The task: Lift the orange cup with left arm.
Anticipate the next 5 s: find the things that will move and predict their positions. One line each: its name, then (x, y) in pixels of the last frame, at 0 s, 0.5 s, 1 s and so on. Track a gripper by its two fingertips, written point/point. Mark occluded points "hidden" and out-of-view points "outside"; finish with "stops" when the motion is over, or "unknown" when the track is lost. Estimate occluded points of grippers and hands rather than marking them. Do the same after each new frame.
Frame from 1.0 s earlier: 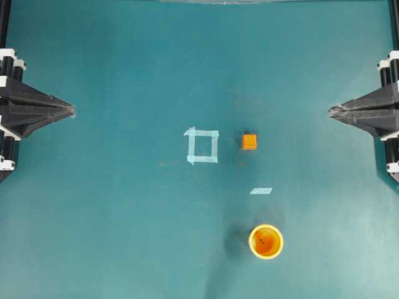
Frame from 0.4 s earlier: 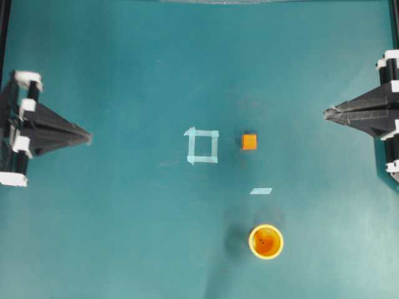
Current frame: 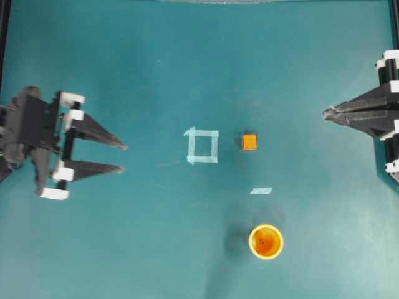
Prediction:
robot's left gripper: (126, 143)/(121, 172) (180, 161)/(170, 207) (203, 176)/(192, 221) (226, 192)/(215, 235) (246, 212)/(233, 254) (256, 216)/(245, 257) (266, 223)/(255, 264) (273, 227)/(262, 268) (277, 230)/(267, 272) stops
robot's right gripper: (326, 125)/(325, 108) (323, 126)/(322, 110) (323, 126)/(322, 109) (323, 126)/(322, 109) (321, 127)/(320, 110) (321, 127)/(319, 110) (319, 127)/(318, 111) stops

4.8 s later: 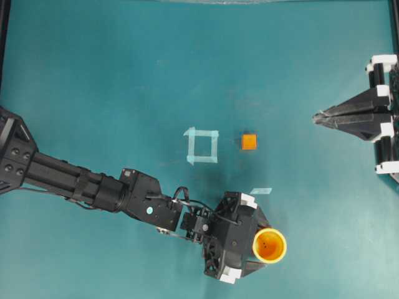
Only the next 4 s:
robot's left gripper: (277, 231)/(267, 272) (278, 233)/(270, 265) (279, 234)/(271, 265) (285, 234)/(276, 268) stops

